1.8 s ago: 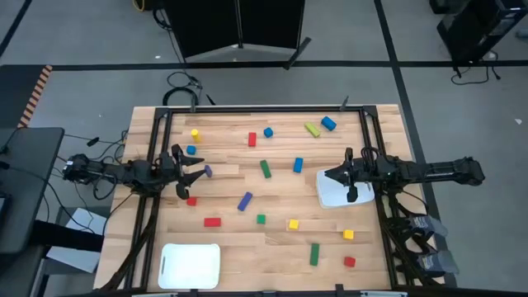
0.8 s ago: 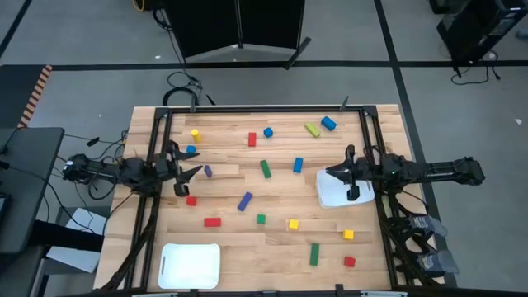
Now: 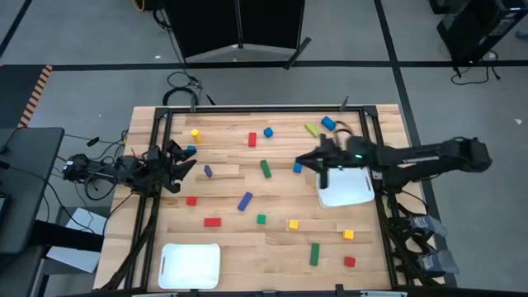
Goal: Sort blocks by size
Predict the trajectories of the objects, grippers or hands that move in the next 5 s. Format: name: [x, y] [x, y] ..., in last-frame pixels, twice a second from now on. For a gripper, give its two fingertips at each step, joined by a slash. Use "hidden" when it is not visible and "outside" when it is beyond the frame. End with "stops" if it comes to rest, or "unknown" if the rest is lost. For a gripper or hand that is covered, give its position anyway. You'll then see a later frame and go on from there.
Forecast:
blue rectangular block: [298, 165] [298, 165] [298, 165] [298, 165] [298, 165] [298, 165] [298, 165] hidden [271, 169] hidden [333, 195]
robot's left gripper: [197, 152]/[197, 161] [194, 144]/[196, 152] [197, 147]/[201, 155] [202, 159]/[202, 159] [202, 161]/[202, 161] [202, 161]/[202, 161] [202, 161]/[202, 161] [202, 160]/[202, 161] [202, 159]/[202, 159] [205, 159]/[206, 162] [211, 171]/[214, 181]
robot's right gripper: [294, 161]/[295, 158] [290, 150]/[291, 148] [288, 156]/[299, 150] [290, 159]/[302, 154] [292, 161]/[305, 157] [292, 165]/[304, 161] [292, 167]/[301, 164] [292, 168]/[297, 165] [270, 176]/[273, 169] [330, 189]/[333, 182] [335, 193]/[346, 180]

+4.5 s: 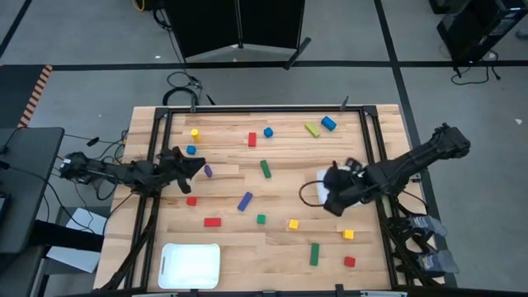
red cube: [191, 201] hidden hidden hidden hidden [197, 236] hidden [191, 278] hidden hidden hidden
robot's left gripper: [205, 159]/[206, 162] [211, 171]/[214, 181] [191, 195]/[191, 207] [192, 193]/[192, 210] [194, 196]/[195, 203] [202, 220]/[200, 228] [188, 263]/[186, 272] [197, 258]/[193, 284] [210, 236]/[210, 257] [217, 235]/[217, 257] [218, 235]/[218, 257]
robot's right gripper: [330, 189]/[333, 182] [335, 193]/[346, 180] [325, 194]/[335, 179] [322, 194]/[331, 181] [321, 195]/[330, 183] [310, 210]/[315, 196] [295, 227]/[295, 211] [298, 245]/[298, 226] [321, 271]/[313, 254] [321, 261]/[308, 250] [321, 259]/[311, 251]

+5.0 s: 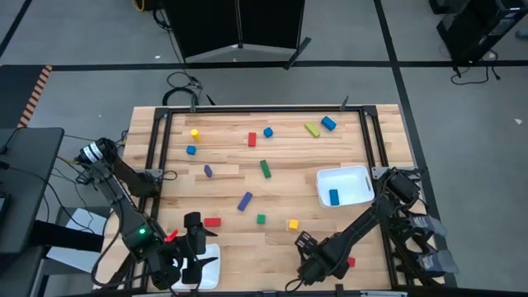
robot's left gripper: [218, 235]/[218, 257] [224, 226]/[224, 247] [235, 192]/[236, 210] [239, 173]/[240, 187] [236, 164]/[241, 177] [242, 167]/[247, 180] [261, 185]/[261, 199] [262, 208]/[261, 224] [263, 211]/[263, 227] [268, 216]/[268, 223] [223, 229]/[219, 237]
robot's right gripper: [321, 259]/[311, 251] [316, 257]/[312, 252] [320, 212]/[320, 205] [340, 189]/[343, 184] [350, 184]/[354, 180] [334, 184]/[341, 167] [327, 181]/[330, 163] [324, 184]/[326, 167] [319, 188]/[321, 172] [319, 186]/[320, 170] [319, 183]/[321, 168]

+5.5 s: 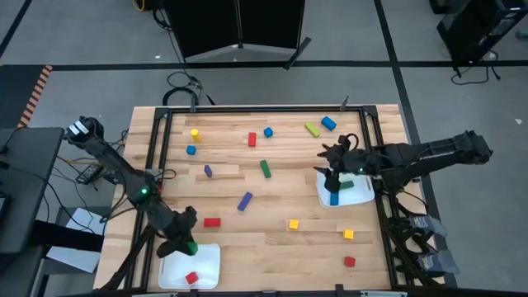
red cube: [191, 278] [191, 278] [192, 278] hidden [202, 234] stops
green cube: [192, 247] [186, 266] [188, 264] hidden [193, 240] stops
long green block: [265, 168] [265, 168] [265, 168] [265, 168] [265, 168] [265, 168] [265, 168] [265, 168] hidden hidden [319, 172]
white tray: [190, 266] [190, 266] [190, 266] [191, 258] [190, 252] [187, 254] stops
robot's left gripper: [195, 249]/[192, 255] [190, 269]/[186, 274] [187, 267]/[188, 270] [186, 267]/[191, 272] [179, 262]/[187, 273] [179, 261]/[184, 274] [196, 245]/[196, 263] [207, 200]/[210, 220] [206, 192]/[212, 210] [217, 188]/[224, 204] [226, 188]/[230, 204]
robot's right gripper: [313, 167]/[317, 155] [305, 147]/[309, 136] [295, 136]/[296, 125] [289, 127]/[292, 117] [268, 157]/[272, 141] [263, 165]/[268, 147] [270, 164]/[279, 150] [264, 176]/[274, 164] [260, 172]/[267, 164] [271, 168]/[274, 163] [325, 175]/[327, 169]

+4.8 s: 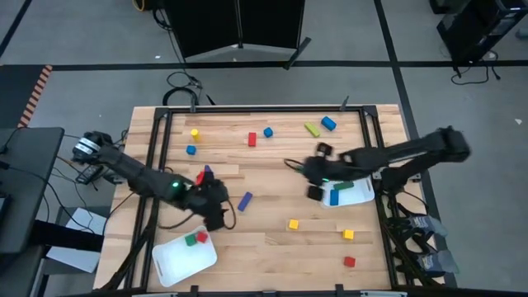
long green block: [304, 168] [337, 179] [333, 186] [329, 185] stops
purple block: [208, 171] hidden hidden hidden hidden hidden [285, 171] [308, 181] hidden hidden [323, 195]
robot's left gripper: [225, 192]/[228, 209] [225, 173]/[233, 187] [211, 160]/[223, 170] [201, 162]/[214, 170] [202, 166]/[214, 173] [214, 168]/[217, 170] [278, 166]/[279, 168] [326, 180]/[326, 183] [320, 167]/[323, 179] [256, 153]/[257, 159] [232, 156]/[234, 163]
robot's right gripper: [304, 174]/[306, 168] [340, 185]/[342, 180] [332, 191]/[339, 175] [328, 191]/[334, 175] [327, 191]/[333, 176] [325, 191]/[330, 177] [315, 187]/[316, 168] [317, 184]/[316, 164] [318, 198]/[316, 176] [295, 222]/[295, 204] [292, 231]/[294, 213]

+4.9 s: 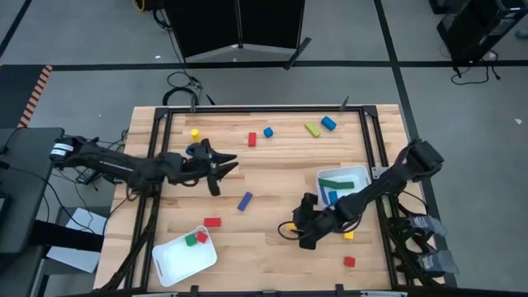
yellow cube: [294, 224] [294, 224] [260, 232] [206, 243] [204, 256] [200, 263] stops
robot's left gripper: [236, 155]/[238, 162] [223, 161]/[224, 168] [211, 164]/[211, 172] [200, 162]/[198, 170] [201, 164]/[199, 172] [201, 165]/[200, 172] [202, 166]/[200, 173] [203, 161]/[203, 168] [224, 162]/[226, 167] [241, 155]/[245, 160] [251, 165]/[254, 171]
robot's right gripper: [291, 230]/[293, 212] [289, 229]/[292, 219] [254, 235]/[255, 228] [201, 251]/[201, 242] [194, 259]/[193, 238] [198, 253]/[197, 238] [194, 249]/[194, 236] [241, 218]/[243, 205] [303, 190]/[305, 179] [317, 182]/[321, 172] [318, 179]/[322, 169]

